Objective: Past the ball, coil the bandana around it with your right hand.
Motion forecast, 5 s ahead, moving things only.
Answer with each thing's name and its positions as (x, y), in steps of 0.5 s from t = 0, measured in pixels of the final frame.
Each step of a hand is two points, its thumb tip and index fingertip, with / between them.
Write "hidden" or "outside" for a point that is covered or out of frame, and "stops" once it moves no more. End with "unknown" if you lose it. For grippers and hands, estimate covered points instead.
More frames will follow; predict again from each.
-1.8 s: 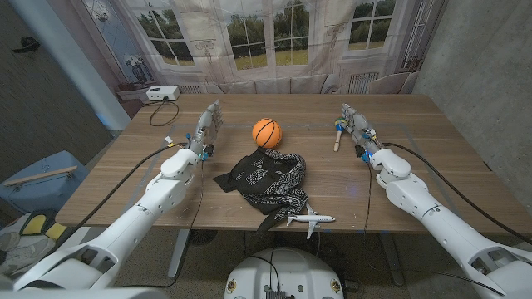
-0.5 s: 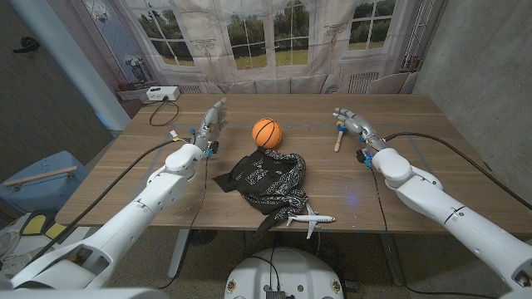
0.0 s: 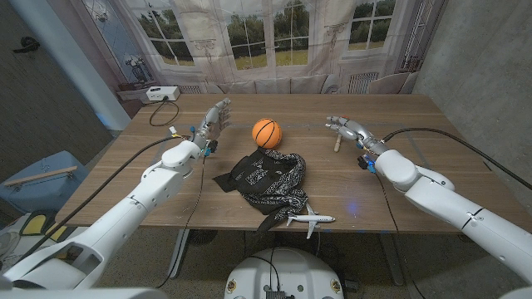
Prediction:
black paisley bandana: (267, 182) (267, 182) (267, 182) (267, 182) (267, 182) (267, 182) (267, 182) (269, 182) (270, 180) (275, 174) (290, 158)
right robot hand: (330, 126)/(327, 118) (324, 137)/(321, 128) (316, 143)/(315, 134) (308, 150)/(309, 141) (300, 156)/(303, 147) (295, 158)/(299, 149) (293, 161)/(297, 150) (304, 158)/(304, 150) (306, 152)/(306, 146) (308, 139)/(309, 134) (314, 116)/(316, 110)

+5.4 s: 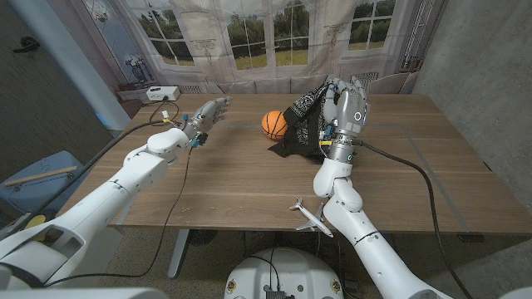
black paisley bandana: (313, 128) (321, 119) (323, 104) (318, 84) (317, 71) (316, 62) (310, 55) stops
small orange basketball: (276, 125) (277, 124) (276, 126) (275, 130) (271, 135) stops
left robot hand: (219, 102)/(229, 97) (228, 97)/(236, 93) (234, 95)/(244, 91) (240, 94)/(249, 91) (253, 101)/(258, 93) (264, 107)/(269, 94) (272, 110)/(275, 91) (276, 111)/(276, 90) (280, 111)/(276, 90) (282, 113)/(280, 102) (288, 115)/(288, 108)
right robot hand: (331, 84)/(332, 77) (342, 67)/(345, 60) (345, 42)/(349, 35) (342, 12)/(347, 5) (339, 0)/(346, 0) (335, 0)/(343, 0) (328, 0)/(337, 0) stops

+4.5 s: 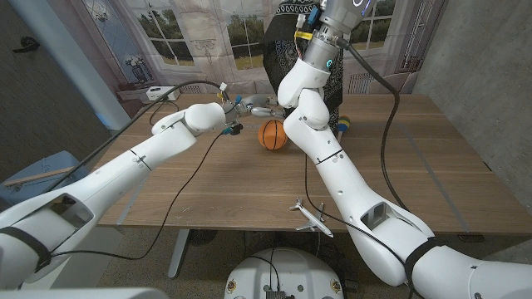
black paisley bandana: (305, 54) (306, 55) (307, 56) (309, 57) (313, 59) (318, 66) (322, 73) (330, 81) (349, 95) (347, 97) (327, 98)
left robot hand: (282, 113)/(280, 102) (288, 115)/(288, 108) (292, 115)/(295, 110) (294, 109)/(296, 104) (293, 98)/(293, 94) (287, 84)/(286, 80) (281, 71)/(278, 66) (278, 58)/(274, 52) (283, 48)/(279, 39) (272, 33)/(269, 24) (249, 22)/(244, 16)
right robot hand: (325, 0)/(335, 0) (326, 0)/(336, 0) (328, 0)/(338, 0) (332, 0)/(341, 0) (343, 1)/(352, 0) (362, 4)/(369, 2) (381, 8)/(387, 4) (404, 12)/(409, 6) (437, 17)/(442, 11) (434, 21)/(439, 14) (405, 27)/(409, 18)

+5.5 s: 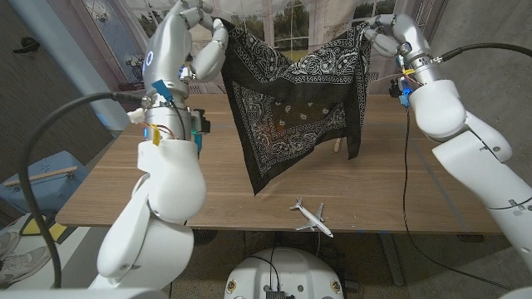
black paisley bandana: (294, 100) (265, 109) (261, 114) (259, 119) (257, 126) (258, 139) (257, 145) (258, 151) stops
left robot hand: (219, 22)/(212, 19) (194, 34)/(187, 34) (197, 47)/(189, 44) (202, 59)/(192, 54) (207, 71)/(194, 62) (215, 80)/(186, 54) (215, 82)/(183, 51) (215, 80)/(189, 50) (214, 70)/(190, 47) (213, 55)/(184, 36) (213, 52)/(186, 41)
right robot hand: (366, 32)/(368, 23) (327, 43)/(329, 37) (313, 51)/(315, 45) (301, 60)/(303, 54) (289, 68)/(291, 63) (281, 78)/(284, 73) (274, 81)/(277, 75) (274, 81)/(275, 74) (276, 81)/(277, 70) (270, 91)/(275, 73) (266, 109)/(264, 96)

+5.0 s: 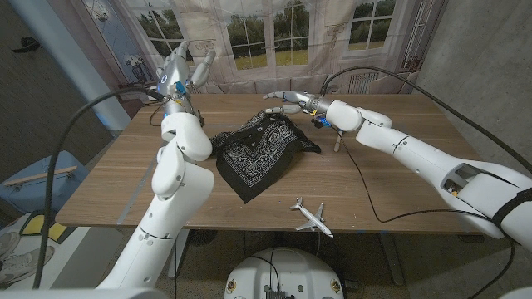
black paisley bandana: (258, 151) (258, 151) (258, 151) (258, 151) (259, 151) (262, 150) (264, 148) (266, 147) (268, 145) (269, 144) (268, 141)
left robot hand: (213, 51)/(186, 42) (219, 57)/(196, 50) (225, 63)/(205, 59) (228, 66)/(211, 64) (228, 66)/(212, 64) (228, 66)/(214, 65) (229, 66)/(216, 65) (230, 66)/(218, 65) stops
right robot hand: (266, 110)/(263, 97) (264, 122)/(260, 104) (262, 133)/(256, 111) (260, 141)/(252, 117) (259, 144)/(250, 121) (266, 146)/(255, 124) (269, 143)/(260, 122) (271, 139)/(265, 121) (272, 132)/(269, 120) (273, 126)/(273, 119) (273, 116)/(273, 117)

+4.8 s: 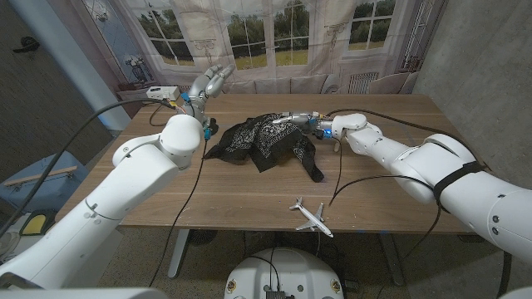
black paisley bandana: (269, 144) (267, 135) (266, 122) (272, 111) (274, 116) (277, 117) (288, 115) (292, 115) (290, 116) (287, 118) (285, 122)
right robot hand: (274, 122)/(275, 119) (273, 106)/(271, 112) (277, 91)/(271, 93) (282, 85)/(277, 82) (275, 98)/(284, 84) (276, 103)/(286, 85) (286, 105)/(295, 85) (290, 115)/(289, 93) (288, 123)/(279, 102) (282, 127)/(272, 107) (275, 131)/(268, 109)

